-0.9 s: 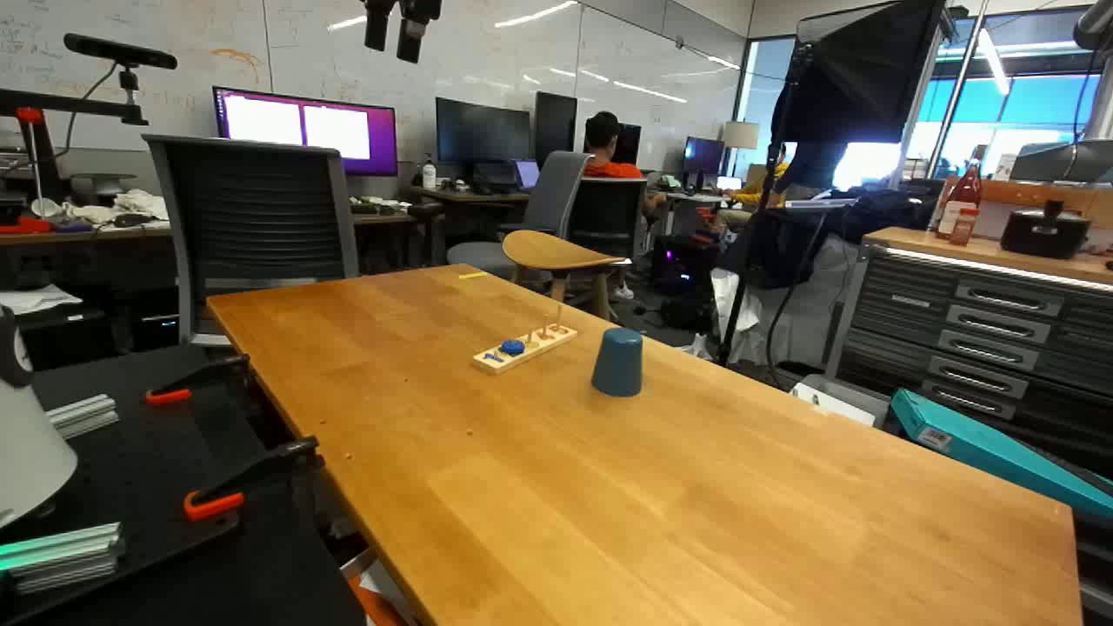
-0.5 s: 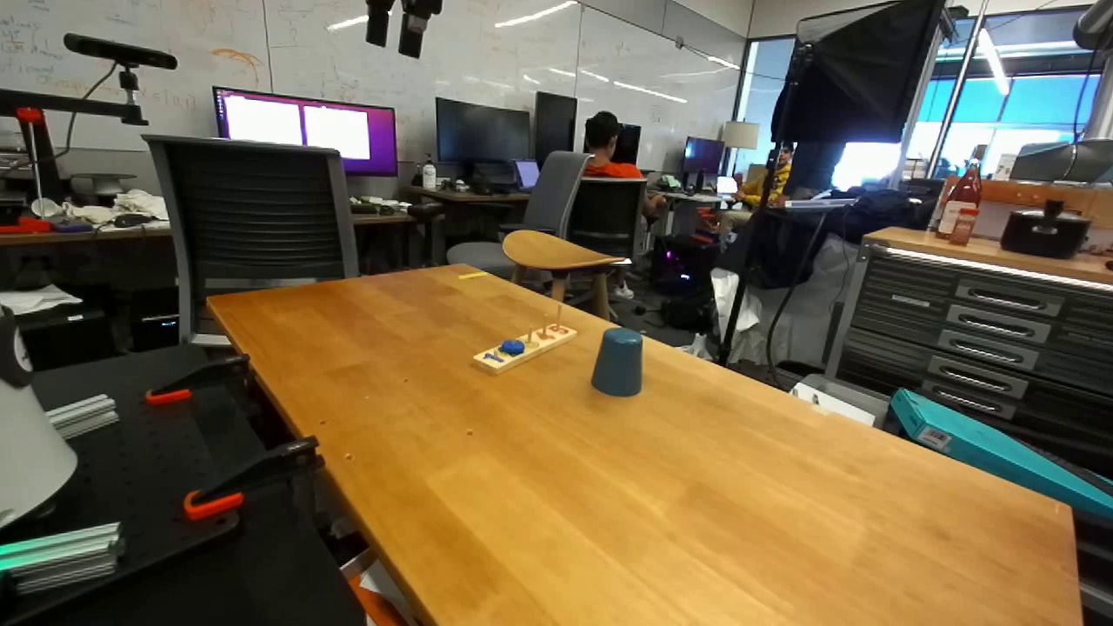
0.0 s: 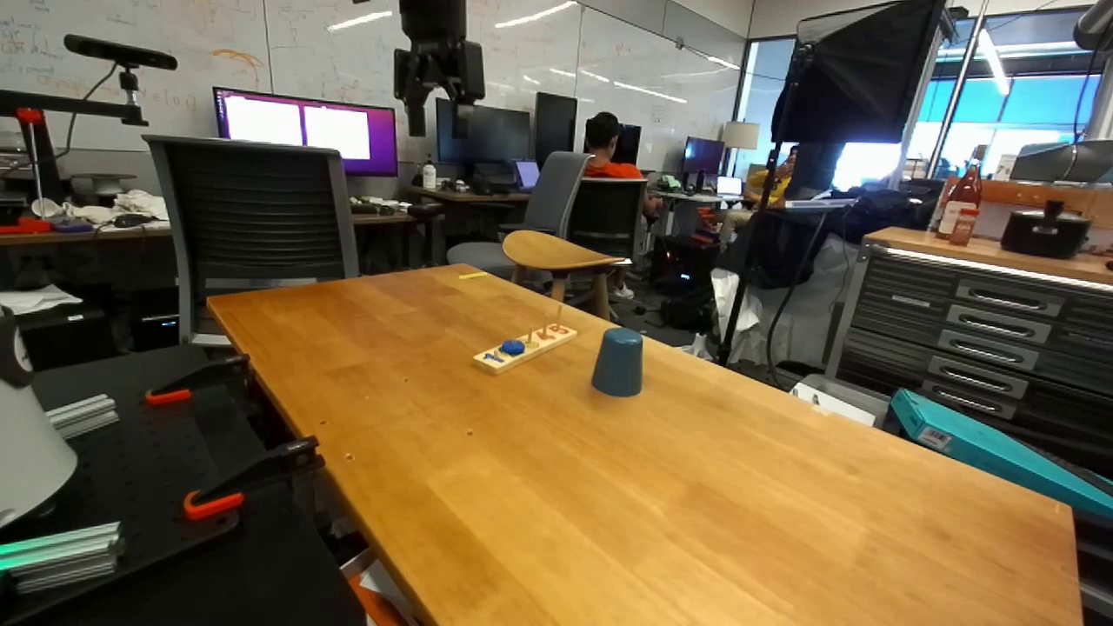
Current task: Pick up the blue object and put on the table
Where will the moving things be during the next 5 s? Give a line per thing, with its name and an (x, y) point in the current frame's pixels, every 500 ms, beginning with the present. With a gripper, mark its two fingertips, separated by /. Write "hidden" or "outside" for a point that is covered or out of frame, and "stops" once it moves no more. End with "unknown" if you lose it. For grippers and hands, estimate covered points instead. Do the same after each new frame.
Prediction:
gripper: (462, 140)/(421, 138) (514, 227)/(477, 219) (529, 288)/(495, 275) (528, 331)/(497, 316) (531, 336)/(500, 321) (533, 343)/(503, 328) (527, 353)/(502, 339) (525, 352)/(513, 345) (531, 352)/(526, 349) (535, 356)/(513, 344) (528, 359)/(500, 343)

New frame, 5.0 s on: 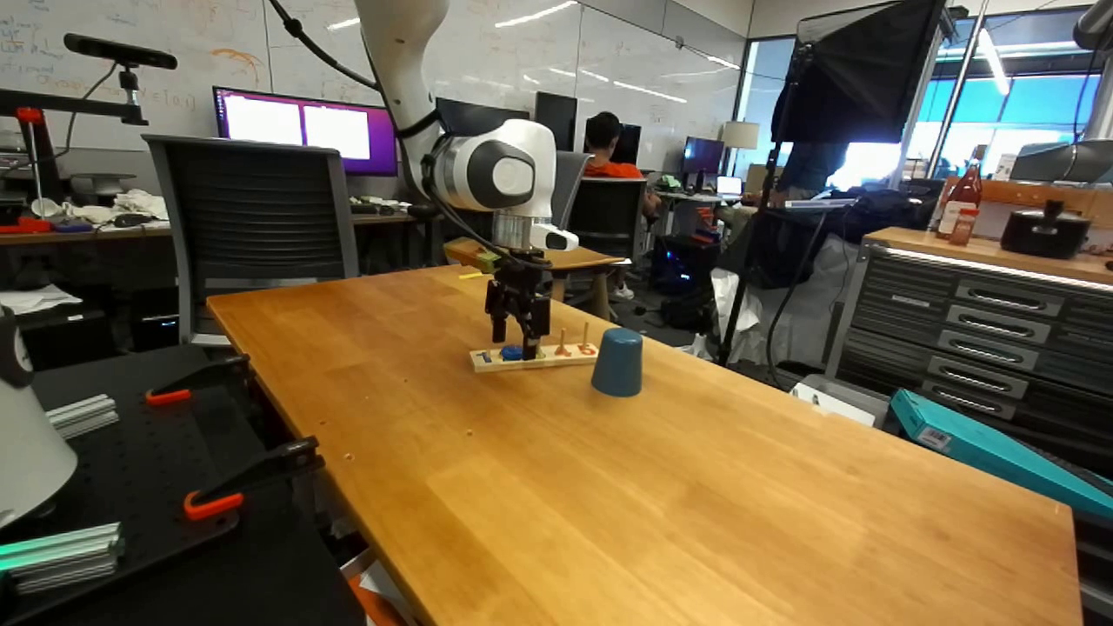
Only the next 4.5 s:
blue ring: (511, 351) (511, 351) (511, 351) (511, 351) (513, 351) (514, 328) (529, 327) (532, 344) (530, 364) (527, 385)
gripper: (528, 359)/(500, 343) (525, 354)/(496, 339) (523, 353)/(500, 340) (525, 355)/(502, 341) (521, 356)/(509, 349) (521, 337)/(508, 330) (539, 328)/(527, 321) (543, 364)/(528, 354) (541, 291)/(511, 281) (511, 170)/(475, 170)

